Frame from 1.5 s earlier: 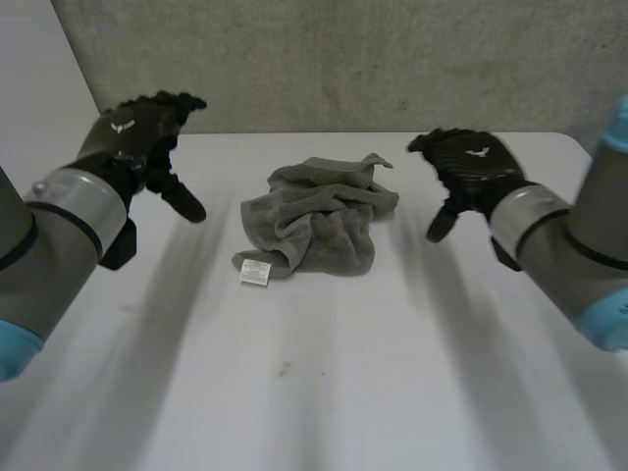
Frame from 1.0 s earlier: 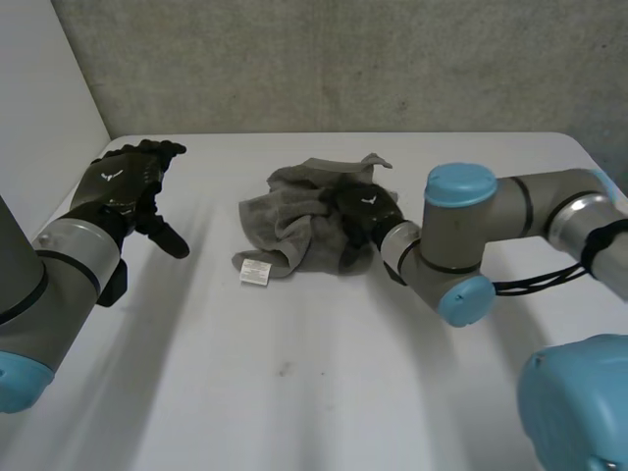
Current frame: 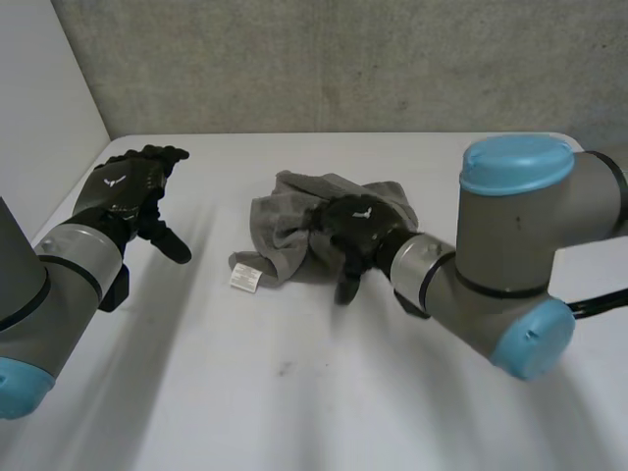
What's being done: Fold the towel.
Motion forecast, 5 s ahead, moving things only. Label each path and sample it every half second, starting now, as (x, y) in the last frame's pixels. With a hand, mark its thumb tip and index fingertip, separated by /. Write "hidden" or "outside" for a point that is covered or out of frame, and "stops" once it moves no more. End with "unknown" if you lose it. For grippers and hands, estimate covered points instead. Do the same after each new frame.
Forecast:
gray towel: (324, 229) (321, 251) (318, 273) (315, 323) (312, 320) (311, 320) (298, 239) (318, 218) (314, 192) (317, 134) (332, 244)
left robot hand: (185, 259)/(186, 155) (201, 274)/(209, 172) (217, 289)/(231, 189) (227, 297)/(245, 197) (256, 315)/(280, 222) (268, 328)/(289, 280) (225, 196)/(239, 164) (197, 189)/(213, 150) (184, 148)/(199, 123) (175, 83)/(188, 65) (195, 271)/(206, 227)
right robot hand: (341, 300)/(311, 225) (339, 309)/(307, 252) (336, 318)/(303, 279) (334, 396)/(281, 330) (401, 349)/(367, 271) (413, 344)/(382, 297) (461, 194)/(440, 157) (496, 147)/(476, 113) (502, 116)/(480, 94) (499, 84)/(480, 60) (481, 261)/(467, 210)

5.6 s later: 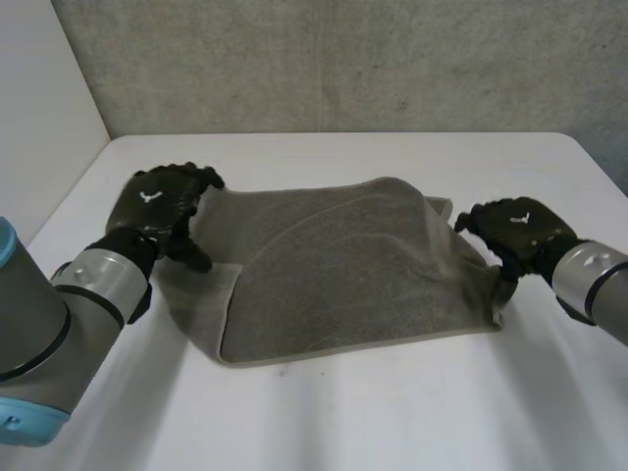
gray towel: (324, 269) (323, 269) (322, 269) (323, 268) (325, 268) (324, 269) (323, 270) (320, 272) (317, 273) (320, 267) (323, 243)
left robot hand: (206, 267)/(221, 184) (211, 288)/(230, 215) (215, 309)/(239, 245) (218, 325)/(246, 270) (220, 311)/(253, 261) (218, 302)/(256, 263) (217, 300)/(252, 273) (198, 299)/(233, 271) (185, 306)/(219, 277) (162, 294)/(192, 267) (105, 245)/(128, 218)
right robot hand: (499, 298)/(458, 228) (498, 303)/(461, 248) (496, 307)/(463, 268) (506, 298)/(479, 269) (525, 280)/(505, 250) (520, 287)/(502, 259) (519, 290)/(501, 263) (519, 290)/(501, 264) (519, 291)/(501, 265) (526, 281)/(508, 253) (556, 236)/(538, 205)

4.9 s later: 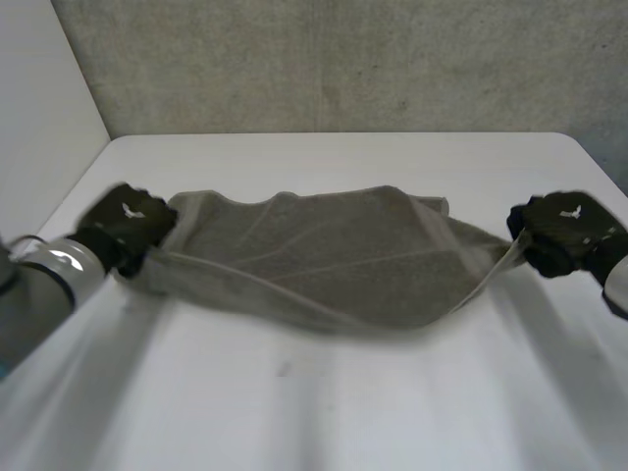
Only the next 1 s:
gray towel: (326, 257) (314, 186) (323, 270)
left robot hand: (132, 271)/(158, 244) (0, 140)/(8, 111) (132, 191)/(147, 165)
right robot hand: (538, 267)/(517, 237) (626, 110)/(624, 77) (534, 154)/(515, 127)

